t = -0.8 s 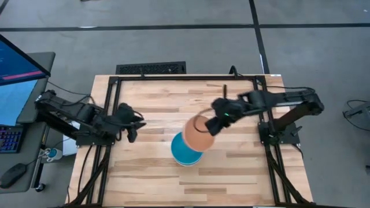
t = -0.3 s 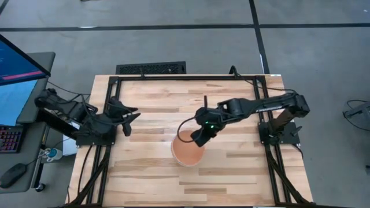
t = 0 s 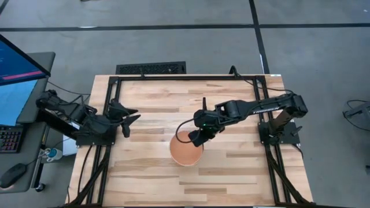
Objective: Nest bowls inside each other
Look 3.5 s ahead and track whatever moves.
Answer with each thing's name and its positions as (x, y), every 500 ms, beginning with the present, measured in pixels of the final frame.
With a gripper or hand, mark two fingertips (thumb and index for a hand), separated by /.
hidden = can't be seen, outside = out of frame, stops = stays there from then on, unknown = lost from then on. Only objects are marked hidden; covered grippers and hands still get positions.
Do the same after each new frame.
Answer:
human hand: outside outside outside outside outside (5, 176)/(11, 180) (15, 167)/(22, 172) (15, 168)/(22, 173)
robot's left gripper: (139, 111)/(141, 115) (133, 105)/(135, 109) (117, 94)/(116, 99) (88, 105)/(85, 112) (113, 120)/(112, 128) (139, 115)/(139, 123) (144, 117)/(145, 125) (144, 117)/(145, 125)
robot's right gripper: (197, 141)/(199, 140) (196, 138)/(200, 136) (200, 131)/(202, 131) (245, 125)/(242, 118) (248, 120)/(247, 114) (231, 126)/(230, 118) (227, 132)/(226, 125) (227, 132)/(226, 125)

